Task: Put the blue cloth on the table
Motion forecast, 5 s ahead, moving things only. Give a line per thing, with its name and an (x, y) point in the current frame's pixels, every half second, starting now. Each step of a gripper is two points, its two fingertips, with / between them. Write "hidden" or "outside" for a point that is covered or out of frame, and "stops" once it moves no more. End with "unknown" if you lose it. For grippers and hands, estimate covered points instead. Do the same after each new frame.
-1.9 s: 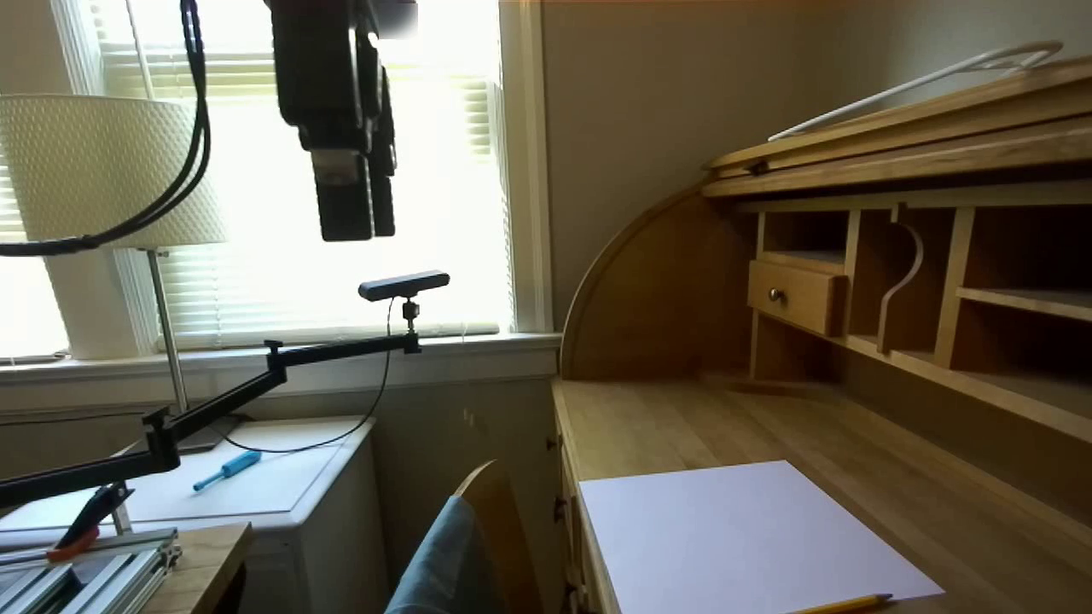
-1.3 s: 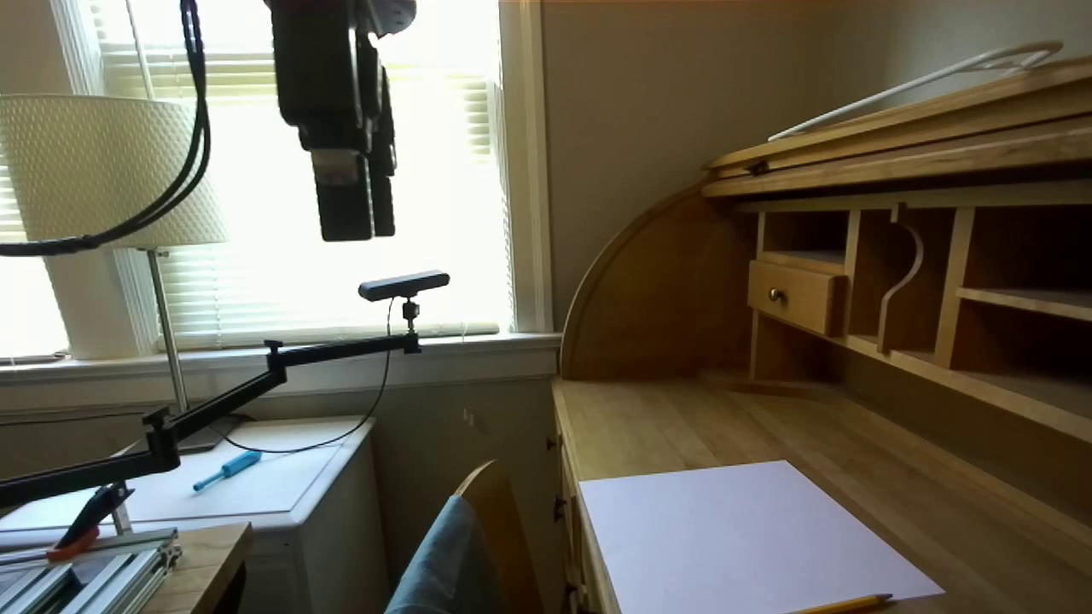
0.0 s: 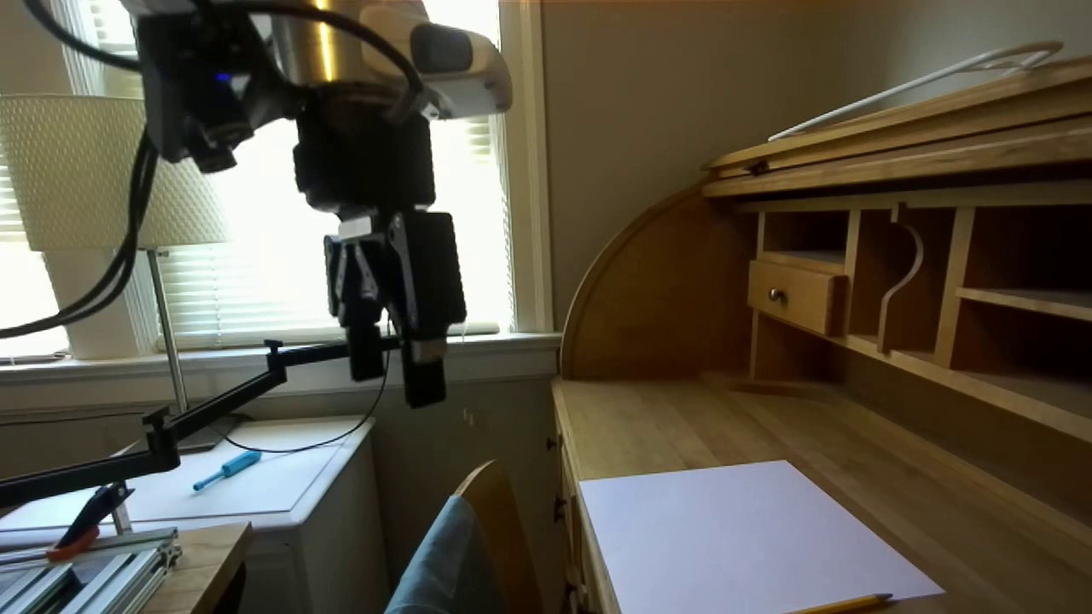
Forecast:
gripper: (425, 400)/(373, 378) (511, 470)/(428, 462) (514, 479)/(430, 469) (511, 501)/(424, 493) (487, 539)/(395, 528) (456, 574)/(386, 559) (423, 590)/(402, 584) (421, 588)/(403, 584) (421, 585)/(404, 581) (438, 553)/(421, 550) (410, 555)/(380, 547)

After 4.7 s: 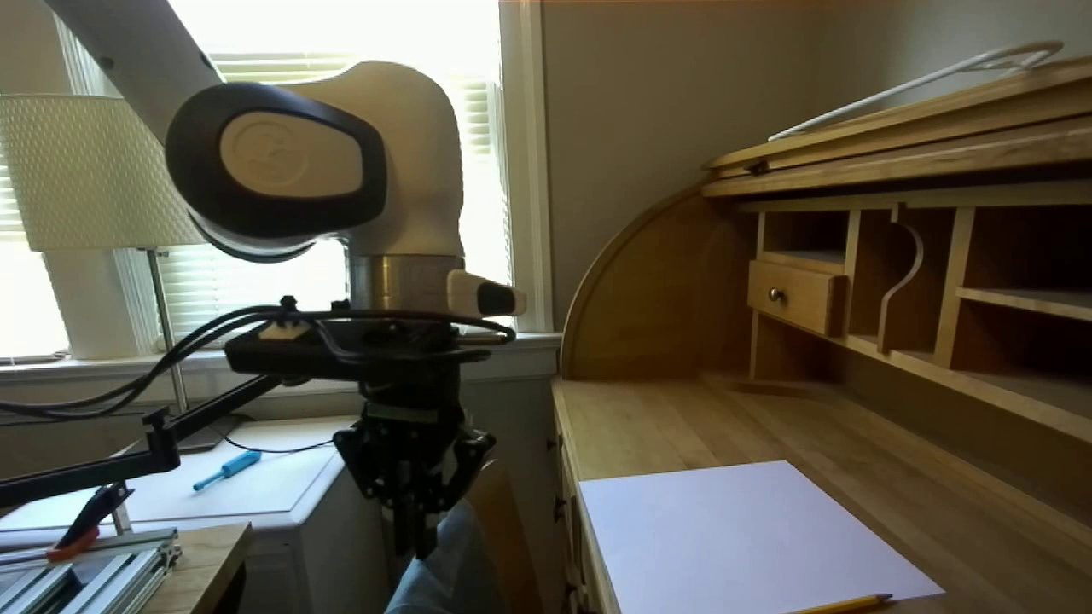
gripper: (428, 553)/(410, 549) (421, 551)/(367, 538) (427, 549)/(332, 520) (432, 537)/(353, 506) (424, 542)/(395, 529) (425, 571)/(389, 552) (425, 587)/(402, 574) (427, 598)/(404, 584) (423, 596)/(402, 584) (419, 602)/(393, 588) (413, 585)/(411, 584)

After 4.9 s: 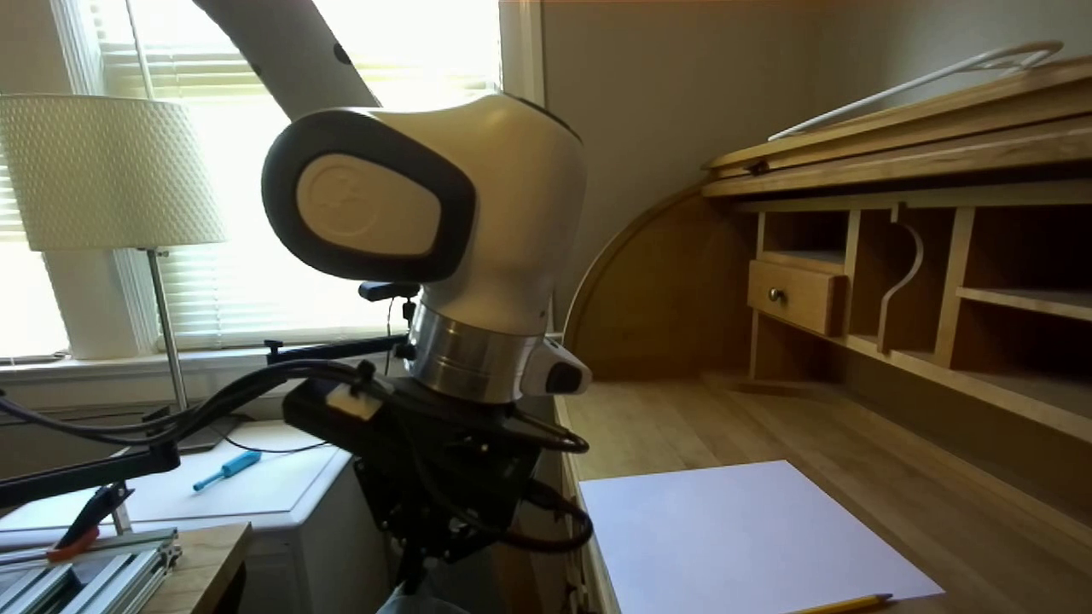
blue cloth: (440, 576) (440, 576) (440, 571) (444, 526) (449, 480) (465, 435) (530, 391) (596, 347) (644, 343) (655, 386) (654, 408)
gripper: (414, 589)/(406, 585) (413, 584)/(410, 583) (407, 538)/(404, 537) (398, 455)/(396, 454) (416, 334)/(414, 334) (479, 176)/(476, 177) (578, 81)/(577, 82) (631, 113)/(630, 114) (667, 199)/(666, 199) (648, 269)/(647, 269) (616, 330)/(615, 330)

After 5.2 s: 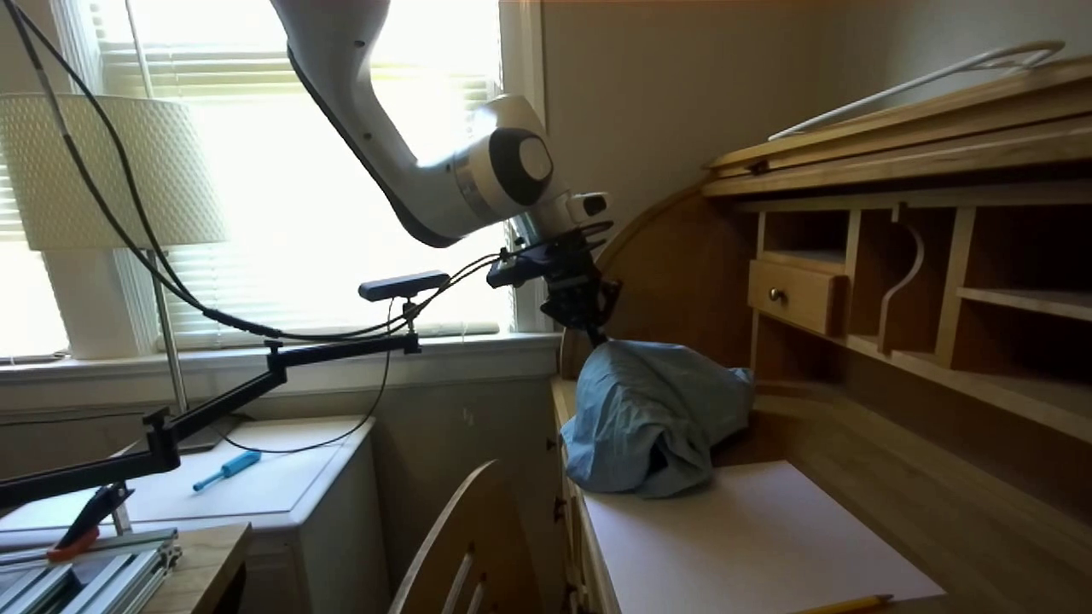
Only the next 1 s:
gripper: (604, 346)/(603, 346) (618, 336)/(593, 340) (630, 285)/(577, 299)

